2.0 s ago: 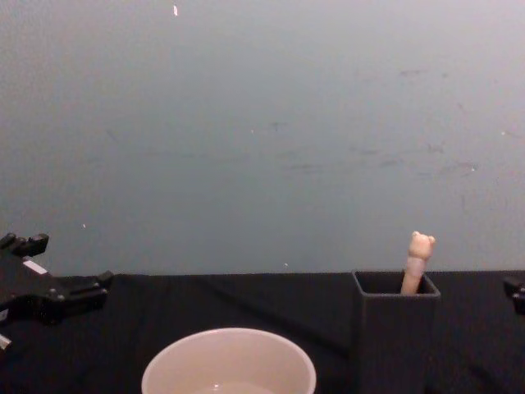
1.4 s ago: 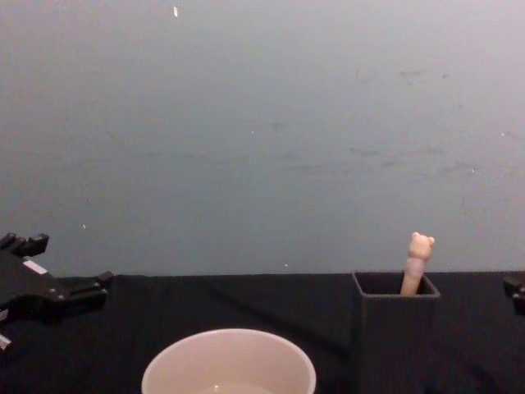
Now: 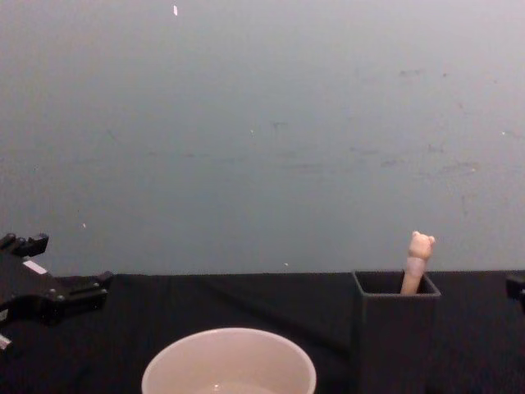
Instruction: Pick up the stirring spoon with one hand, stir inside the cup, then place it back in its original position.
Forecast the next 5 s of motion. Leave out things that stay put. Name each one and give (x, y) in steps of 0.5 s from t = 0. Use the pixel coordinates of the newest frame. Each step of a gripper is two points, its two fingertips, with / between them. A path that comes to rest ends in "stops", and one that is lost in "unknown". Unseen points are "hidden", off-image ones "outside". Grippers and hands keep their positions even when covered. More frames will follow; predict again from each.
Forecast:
robot's right gripper: (515, 283)/outside (494, 300)/outside (431, 275)/(479, 248) (392, 266)/(441, 244) (386, 257)/(436, 238) (387, 258)/(437, 241) (387, 258)/(437, 240) (393, 255)/(429, 242) (407, 251)/(420, 246) stops

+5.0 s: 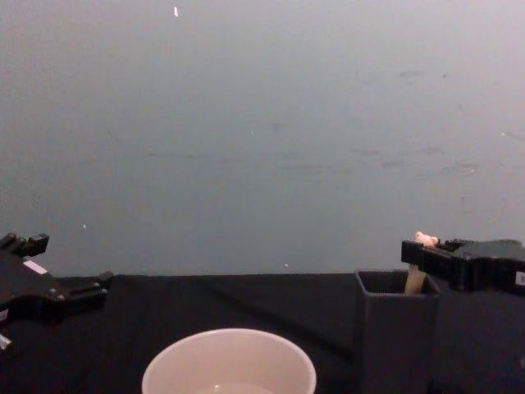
metal spoon with bear-shaped handle: (407, 317) (405, 309) (403, 301) (408, 278) (419, 246) (422, 218) (415, 196) (409, 175) (355, 215) (310, 251) (292, 282)
robot's right gripper: (410, 251)/(421, 248) (411, 246)/(423, 244) (411, 238)/(422, 237) (421, 209)/(432, 209) (437, 175)/(448, 177) (453, 137)/(464, 140) (460, 98)/(470, 103) (439, 93)/(449, 97) (364, 136)/(375, 138) (326, 162)/(337, 164) (304, 197)/(316, 196)

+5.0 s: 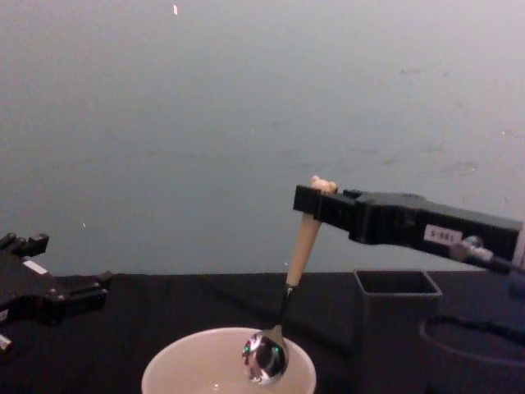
metal spoon with bear-shaped handle: (292, 282) (275, 301) (276, 305) (276, 305) (271, 304) (240, 314) (225, 330) (244, 332) (271, 331) (287, 336) (239, 346)
robot's right gripper: (304, 197)/(316, 196) (284, 217)/(296, 214) (283, 222)/(296, 218) (283, 221)/(295, 218) (280, 220)/(293, 217) (246, 230)/(259, 226) (222, 252)/(235, 247) (234, 246)/(247, 242) (267, 247)/(280, 242) (290, 252)/(302, 246) (241, 265)/(254, 260)

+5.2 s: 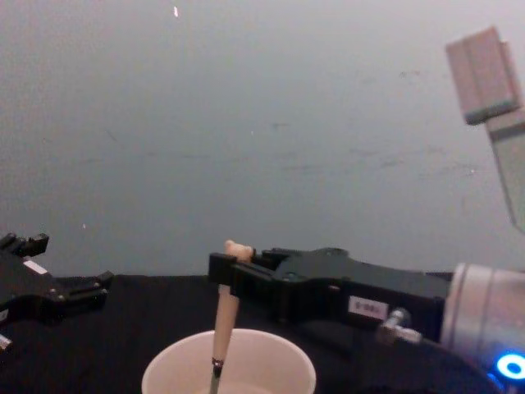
metal spoon with bear-shaped handle: (220, 351) (226, 338) (263, 324) (277, 328) (250, 334) (223, 340) (233, 334) (266, 328) (267, 347) (219, 353) (226, 333)
robot's right gripper: (220, 265)/(233, 259) (223, 255)/(237, 251) (263, 246)/(275, 243) (294, 250)/(306, 246) (257, 268)/(270, 263) (215, 263)/(229, 258) (228, 247)/(242, 243) (271, 246)/(283, 241) (267, 269)/(280, 263) (211, 272)/(225, 266) (222, 253)/(235, 248)

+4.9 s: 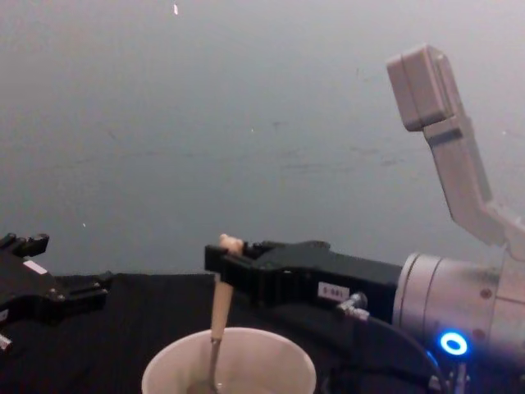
metal spoon with bear-shaped handle: (217, 336) (266, 322) (265, 344) (215, 343) (234, 322) (256, 293) (276, 263) (295, 233) (333, 197) (378, 173) (412, 174)
robot's right gripper: (214, 257)/(227, 252) (265, 243)/(278, 239) (265, 261)/(277, 256) (201, 263)/(216, 258) (228, 243)/(242, 240) (259, 232)/(272, 229) (273, 195)/(286, 193) (301, 154)/(315, 155) (347, 113)/(361, 116) (406, 84)/(419, 88) (440, 85)/(453, 89)

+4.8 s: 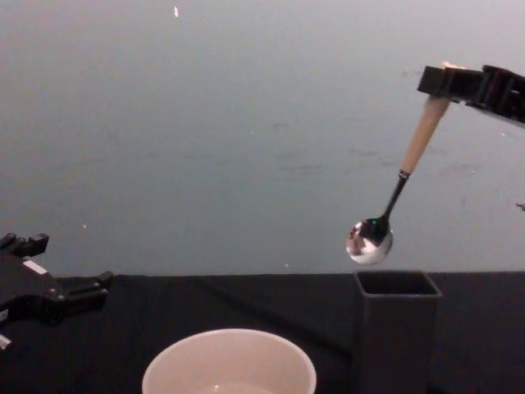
metal spoon with bear-shaped handle: (406, 167) (421, 185) (431, 216) (431, 266) (421, 280) (407, 300) (399, 317) (405, 318) (411, 319) stops
robot's right gripper: (429, 82)/(442, 87) (448, 95)/(462, 98) (455, 138)/(468, 139) (443, 182)/(457, 183) (430, 197)/(443, 198) (414, 217)/(427, 217) (404, 238)/(417, 238) (403, 241)/(416, 240) (402, 240)/(418, 239) (386, 239)/(429, 237) (388, 213)/(447, 213)

